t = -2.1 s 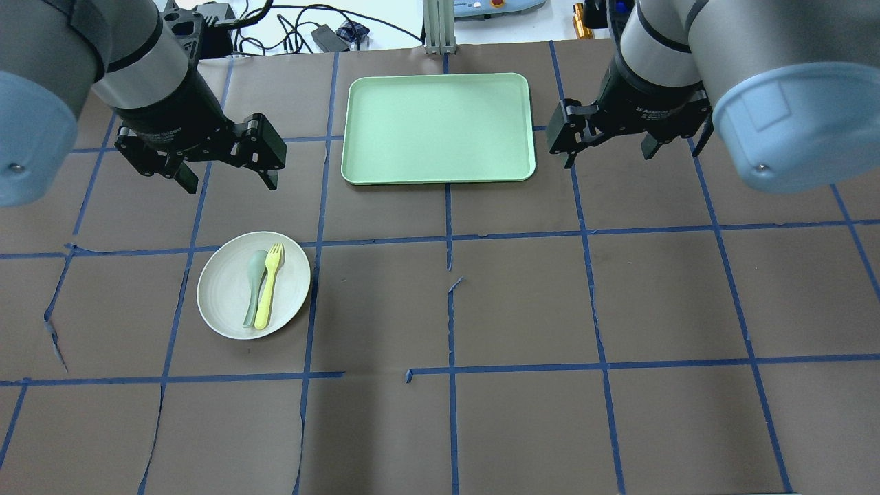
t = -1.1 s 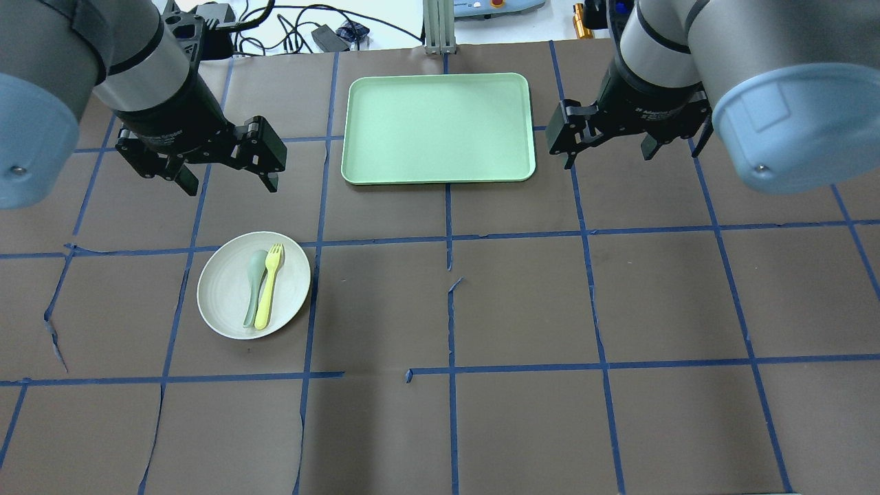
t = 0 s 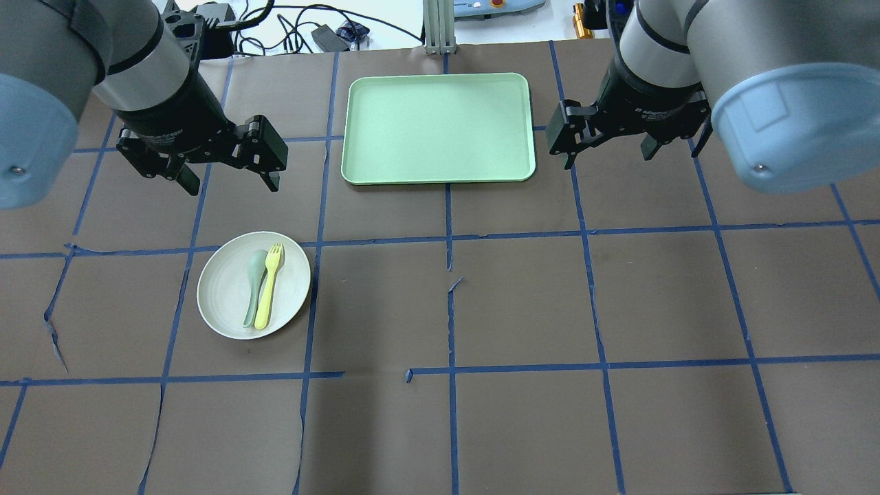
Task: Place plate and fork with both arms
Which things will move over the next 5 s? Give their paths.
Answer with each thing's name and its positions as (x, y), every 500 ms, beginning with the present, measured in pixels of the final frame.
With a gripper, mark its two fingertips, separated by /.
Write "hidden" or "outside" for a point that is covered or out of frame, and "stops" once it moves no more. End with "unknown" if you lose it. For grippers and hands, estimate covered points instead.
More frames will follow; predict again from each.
white round plate: (254, 285) (254, 285) (254, 285) (254, 285) (254, 285) (254, 285) (254, 285) (253, 285) (255, 268) (259, 240) (289, 203)
yellow plastic fork: (268, 286) (268, 286) (268, 286) (268, 286) (268, 286) (268, 286) (268, 286) (268, 286) (270, 269) (274, 241) (303, 205)
pale green spoon: (254, 286) (254, 286) (254, 286) (254, 286) (254, 286) (254, 286) (254, 286) (254, 286) (256, 270) (259, 242) (288, 207)
robot's left gripper: (200, 189)/(273, 184) (200, 189)/(272, 185) (200, 189)/(272, 185) (188, 206)/(257, 203) (153, 249)/(210, 243) (168, 276)/(214, 270) (187, 291)/(218, 287) (200, 293)/(209, 292) (199, 285)/(203, 285) (203, 258)/(205, 257) (226, 215)/(228, 214)

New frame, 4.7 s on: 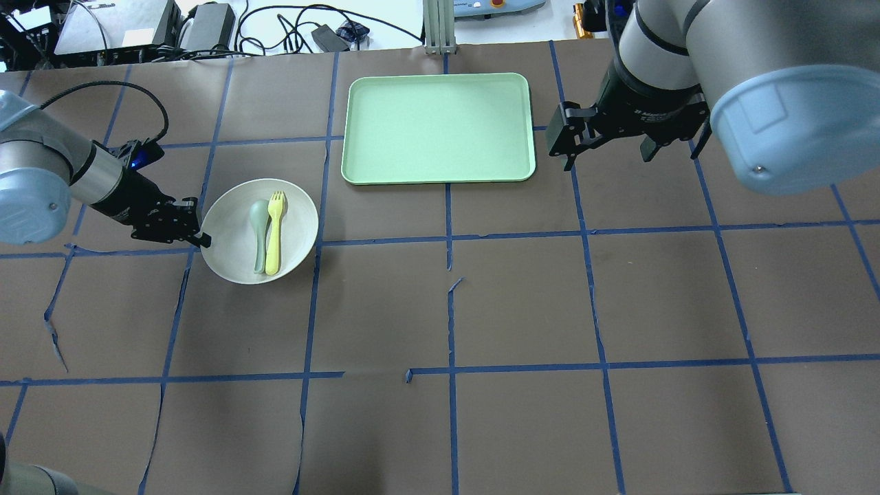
white round plate: (260, 231) (302, 190) (345, 148) (393, 127) (426, 125) (435, 127) stops
yellow plastic fork: (275, 232) (316, 192) (356, 152) (402, 131) (434, 130) (442, 132) stops
pale green spoon: (260, 234) (301, 195) (342, 156) (388, 135) (421, 134) (429, 135) stops
robot's left gripper: (207, 244)/(209, 243) (241, 199)/(243, 198) (295, 153)/(297, 152) (348, 128)/(349, 127) (378, 133)/(380, 133) (384, 132)/(385, 132) (385, 133)/(388, 132) (349, 131)/(381, 121) (262, 141)/(312, 133) (200, 141)/(265, 135) (190, 188)/(261, 179)

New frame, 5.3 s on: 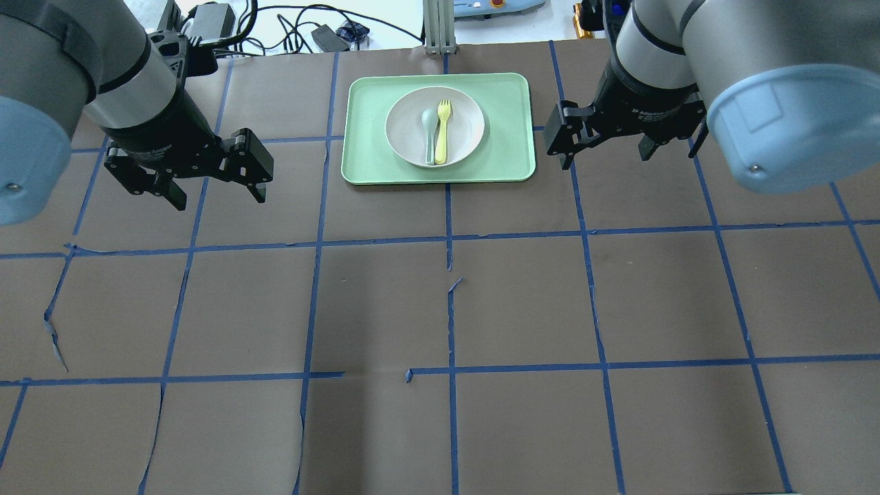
yellow plastic fork: (443, 132) (443, 132) (443, 132) (443, 132) (443, 132) (443, 132) (443, 132) (445, 131) (446, 130) (447, 125) (454, 113)
robot's right gripper: (567, 161)/(640, 154) (547, 135)/(614, 127) (483, 95)/(540, 89) (451, 107)/(498, 110) (440, 116)/(479, 120) (436, 129)/(464, 130) (438, 138)/(463, 138) (440, 142)/(461, 142) (442, 143)/(458, 143) (446, 142)/(455, 142) (451, 125)/(461, 125)

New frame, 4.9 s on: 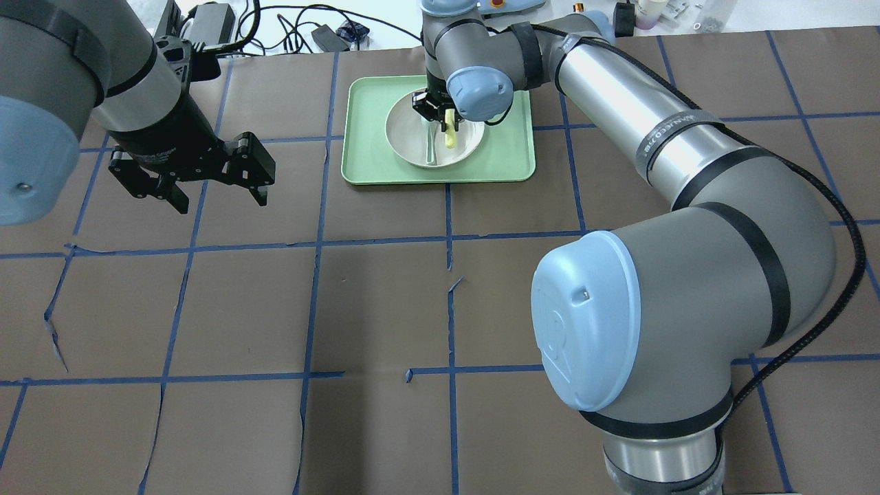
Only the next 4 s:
yellow plastic fork: (450, 114) (482, 107) (498, 114) (503, 126) stops
robot's left gripper: (190, 208)/(261, 199) (191, 209)/(262, 200) (193, 210)/(264, 201) (194, 210)/(264, 202) (194, 210)/(264, 202) (193, 209)/(264, 201) (193, 211)/(264, 203) (193, 202)/(264, 194) (200, 166)/(272, 161)
robot's right gripper: (448, 129)/(458, 129) (482, 111)/(492, 111) (499, 127)/(509, 126) (503, 139)/(513, 138) (503, 127)/(534, 124) (529, 159)/(587, 151) (554, 187)/(624, 178) (556, 154)/(629, 144) (553, 156)/(625, 147)

